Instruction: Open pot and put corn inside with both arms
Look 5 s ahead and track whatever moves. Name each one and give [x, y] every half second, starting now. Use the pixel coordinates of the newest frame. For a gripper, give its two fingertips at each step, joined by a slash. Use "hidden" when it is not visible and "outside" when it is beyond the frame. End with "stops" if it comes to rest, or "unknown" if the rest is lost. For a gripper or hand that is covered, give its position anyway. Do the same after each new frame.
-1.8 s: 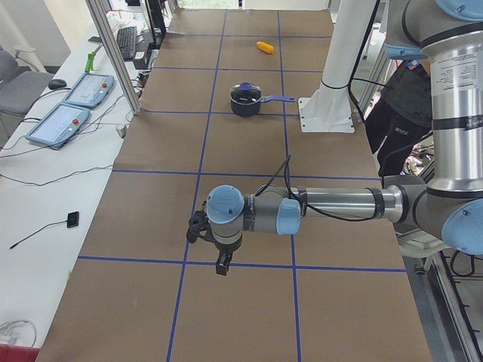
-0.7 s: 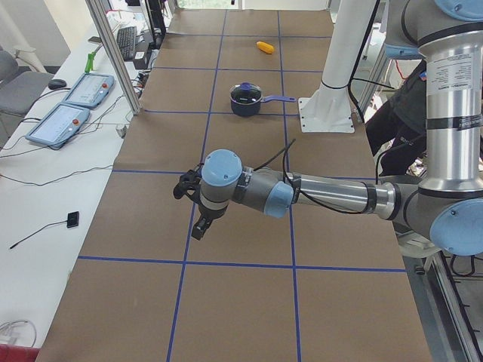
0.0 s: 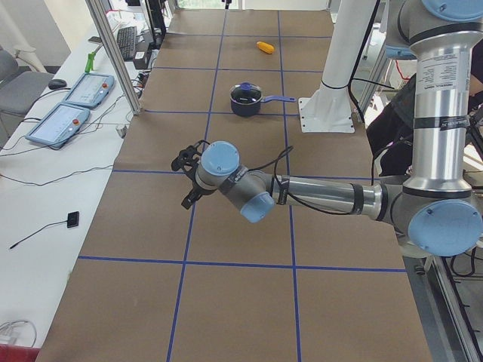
glass lid with blue knob: [246, 92] [246, 92] [246, 92] [246, 92] [246, 92] [246, 92] [246, 91] [247, 94] [247, 118] [247, 141] [245, 160]
robot's left gripper: [190, 193]/[207, 175] [197, 146]/[207, 128] [221, 107]/[225, 93] [236, 88]/[238, 76] [241, 90]/[242, 80] [245, 92]/[246, 82] [246, 93]/[246, 85] [248, 88]/[249, 80] [247, 109]/[251, 101] [243, 144]/[251, 136] [241, 185]/[251, 176]

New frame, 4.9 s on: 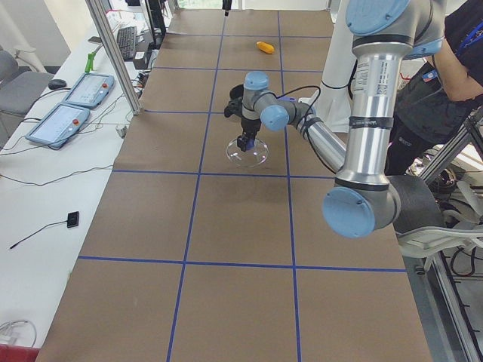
glass lid with blue knob: [247, 152] [240, 178] [233, 205] [230, 216] stops
robot's left gripper: [243, 174]/[253, 165] [234, 208]/[245, 198] [226, 216]/[237, 206] [219, 216]/[234, 203] [203, 223]/[217, 205] [198, 248]/[207, 222] [196, 255]/[205, 227] [195, 250]/[205, 223] [194, 246]/[204, 219] stops
robot's right gripper: [228, 18]/[225, 12] [228, 18]/[225, 12] [228, 18]/[225, 12] [227, 18]/[224, 12] [227, 18]/[224, 12] [224, 17]/[222, 11] [231, 25]/[230, 19] [247, 31]/[249, 25] [255, 38]/[258, 32] [260, 48]/[263, 42] [264, 53]/[267, 46]

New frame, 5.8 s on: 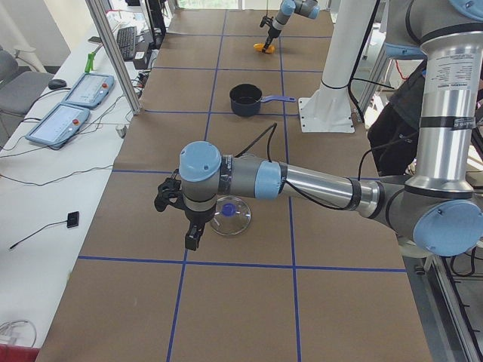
yellow corn cob: [264, 48] [257, 55] [251, 63] [247, 79] [244, 96] [244, 99] stops
robot's left gripper: [196, 246]/[206, 219] [200, 246]/[210, 219] [203, 249]/[213, 222] [204, 251]/[213, 223] [205, 251]/[214, 224] [205, 252]/[214, 224] [207, 256]/[215, 228] [211, 261]/[219, 233] [211, 257]/[219, 229] [217, 262]/[224, 234] [217, 263]/[224, 235]
robot's right gripper: [264, 53]/[265, 50] [259, 59]/[260, 57] [250, 69]/[250, 67] [240, 81]/[240, 80] [241, 88]/[241, 86] [237, 83]/[238, 80] [217, 59]/[218, 53] [212, 30]/[211, 23] [231, 14]/[231, 8] [242, 6]/[244, 0] [242, 3]/outside

